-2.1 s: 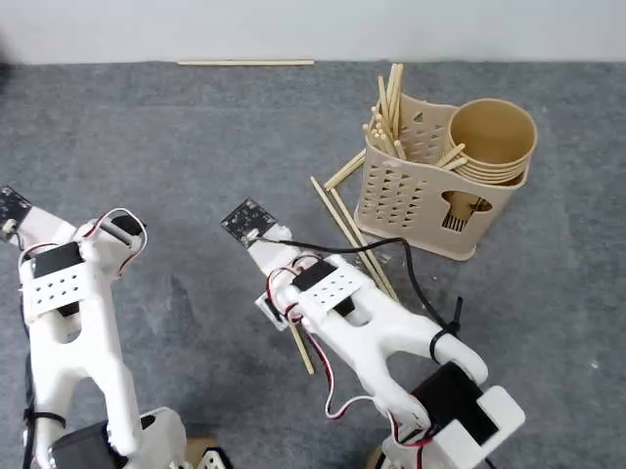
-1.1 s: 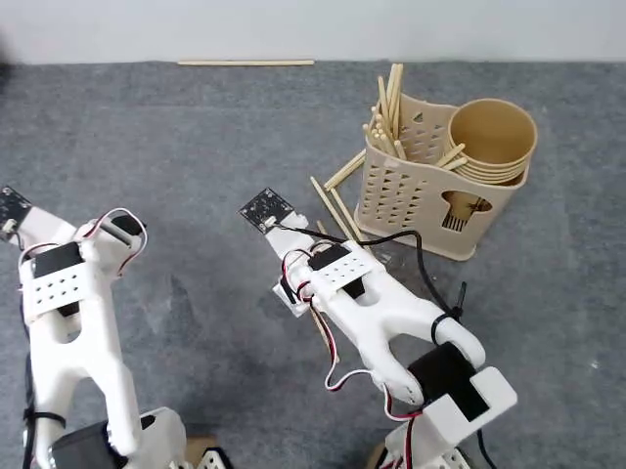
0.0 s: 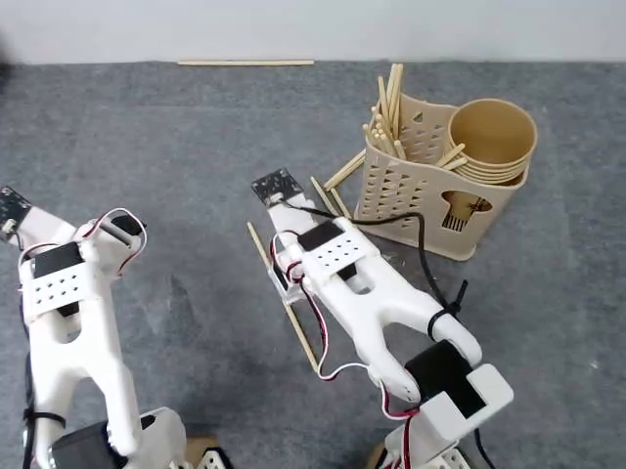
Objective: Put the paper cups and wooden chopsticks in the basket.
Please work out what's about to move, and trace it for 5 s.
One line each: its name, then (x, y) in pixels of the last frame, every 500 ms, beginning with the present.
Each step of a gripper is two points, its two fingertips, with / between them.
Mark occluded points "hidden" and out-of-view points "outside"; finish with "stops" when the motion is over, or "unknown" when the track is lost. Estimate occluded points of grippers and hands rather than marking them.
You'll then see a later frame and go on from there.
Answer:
wooden chopstick: (284, 297) (285, 297) (315, 276) (327, 266) (329, 265) (317, 271) (301, 280) stops
wooden chopstick: (354, 291) (353, 294) (353, 287) (355, 281) (347, 275) (327, 272) (305, 271) (297, 270) stops
wooden chopstick: (353, 240) (353, 240) (356, 239) (358, 239) (350, 243) (333, 261) (316, 283) (304, 279) (305, 217) (371, 95) (439, 59)
wooden chopstick: (371, 256) (371, 256) (371, 256) (370, 258) (359, 260) (337, 268) (313, 277) (304, 273) (309, 217) (374, 95) (442, 59)
right gripper: (291, 301)/(331, 279) (284, 320)/(321, 295) (318, 291)/(354, 271) (332, 283)/(368, 263) (331, 277)/(362, 260) (319, 278)/(341, 266) (305, 281)/(318, 273) (297, 271)/(305, 265) (301, 215)/(311, 210) (364, 88)/(378, 85) (433, 32)/(450, 31)

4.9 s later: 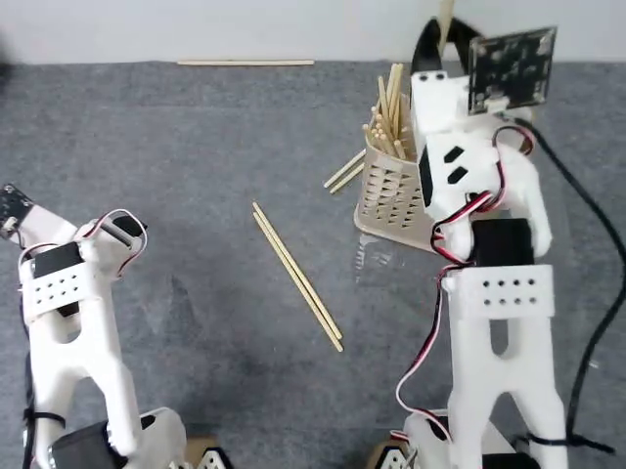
wooden chopstick: (298, 281) (298, 281) (298, 281) (298, 281) (298, 281) (298, 279) (298, 278) (289, 207) (355, 95) (410, 58) (419, 84)
wooden chopstick: (297, 270) (297, 270) (297, 270) (297, 270) (297, 270) (297, 270) (298, 271) (292, 206) (342, 209) (365, 233) (365, 233)
wooden chopstick: (441, 51) (432, 92) (420, 140) stops
wooden chopstick: (444, 51) (435, 92) (425, 140) stops
right gripper: (435, 20)/(452, 19) (425, 73)/(443, 72) (407, 87)/(452, 82) (318, 223)/(358, 201) (285, 272)/(317, 250) (285, 262)/(301, 250) (283, 259)/(291, 253) (283, 204)/(293, 197) (342, 65)/(355, 60) (405, 23)/(417, 20) (390, 78)/(409, 72)

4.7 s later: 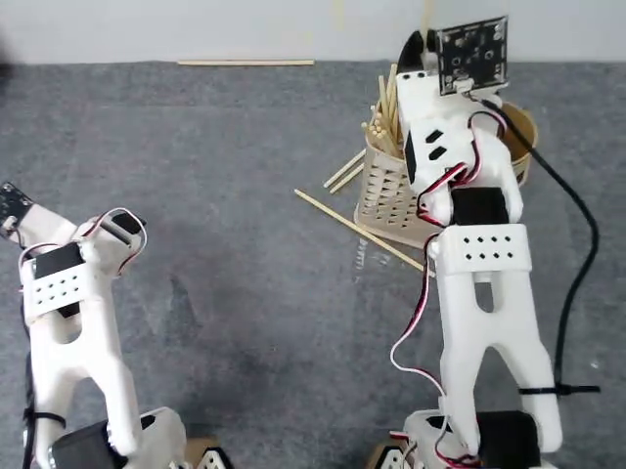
wooden chopstick: (422, 64) (418, 97) (414, 129) (414, 136) stops
wooden chopstick: (365, 233) (365, 233) (365, 233) (365, 233) (363, 234) (337, 262) (319, 215) (380, 132) (440, 49) (444, 65) (442, 125)
right gripper: (419, 32)/(430, 30) (371, 109)/(394, 100) (324, 185)/(357, 170) (312, 227)/(341, 208) (320, 217)/(335, 205) (302, 233)/(309, 227) (291, 182)/(299, 176) (357, 91)/(367, 88) (423, 0)/(435, 0) (439, 0)/(451, 0) (444, 33)/(481, 29)

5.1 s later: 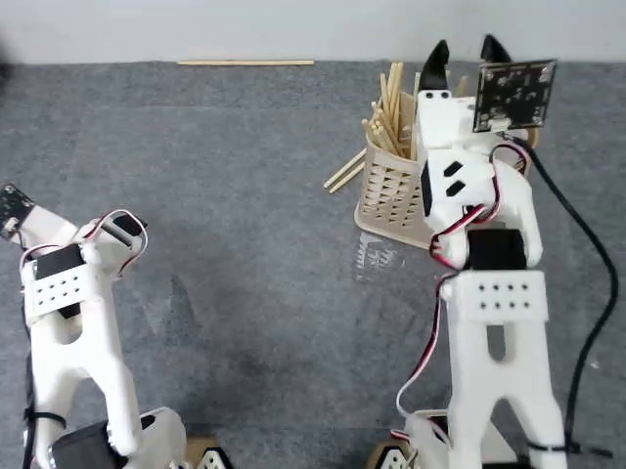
wooden chopstick: (374, 144) (374, 144) (374, 144) (374, 144) (374, 144) (374, 144) (372, 143) (360, 143) (344, 147) (306, 150) (282, 155)
wooden chopstick: (380, 150) (380, 150) (380, 150) (380, 150) (380, 150) (380, 150) (379, 150) (364, 147) (347, 151) (309, 155) (284, 180)
left gripper: (133, 229)/(145, 223) (158, 225)/(188, 226) (184, 222)/(232, 229) (236, 208)/(286, 223) (291, 192)/(332, 214) (311, 185)/(338, 205) (312, 182)/(322, 191) (312, 183)/(319, 190) (306, 190)/(313, 196) (278, 193)/(285, 198) (247, 221)/(256, 228)
right gripper: (444, 41)/(488, 36) (464, 132)/(498, 135) (483, 223)/(508, 234) (497, 258)/(517, 271) stops

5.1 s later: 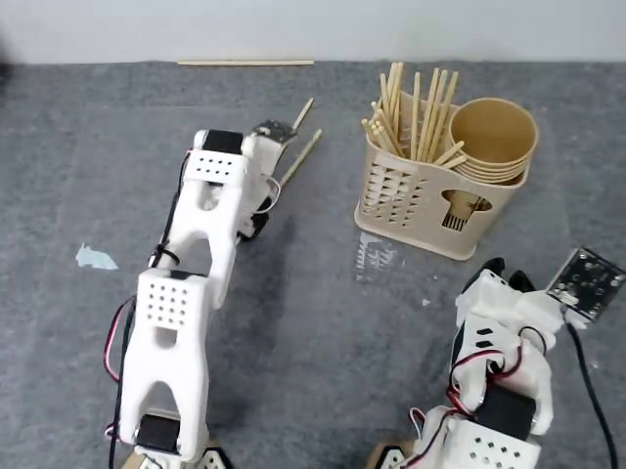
wooden chopstick: (279, 156) (279, 156) (279, 156) (279, 156) (284, 157) (292, 159) (295, 160) (284, 168) stops
wooden chopstick: (281, 187) (271, 194) (272, 196) (273, 197) (273, 196) (272, 193) (271, 192) (258, 207) (250, 168) (308, 83) (395, 29)
left gripper: (242, 229)/(250, 235) (232, 224)/(243, 232) (234, 212)/(259, 221) (237, 199)/(275, 210) (244, 197)/(277, 207) (254, 202)/(269, 209) (258, 204)/(266, 210) (238, 225)/(246, 231) (227, 193)/(236, 198) (303, 96)/(313, 98) (392, 12)/(404, 13)

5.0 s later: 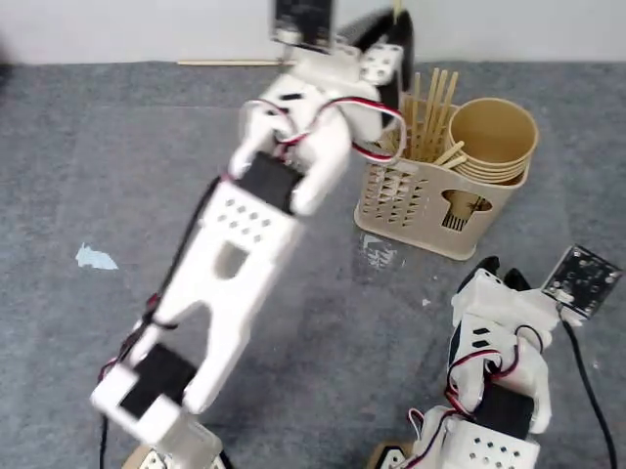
wooden chopstick: (284, 168) (284, 168) (284, 168) (284, 168) (284, 168) (282, 168) (267, 163) (250, 231) (248, 277) stops
wooden chopstick: (395, 29) (439, 76) stops
left gripper: (392, 12)/(404, 13) (409, 68)/(442, 75) (318, 77)/(354, 77) (233, 137)/(262, 141) (233, 201)/(267, 212) (242, 208)/(254, 215) (243, 209)/(250, 213) (215, 272)/(223, 278) (193, 296)/(243, 325) (243, 264)/(290, 288) (253, 260)/(283, 278)

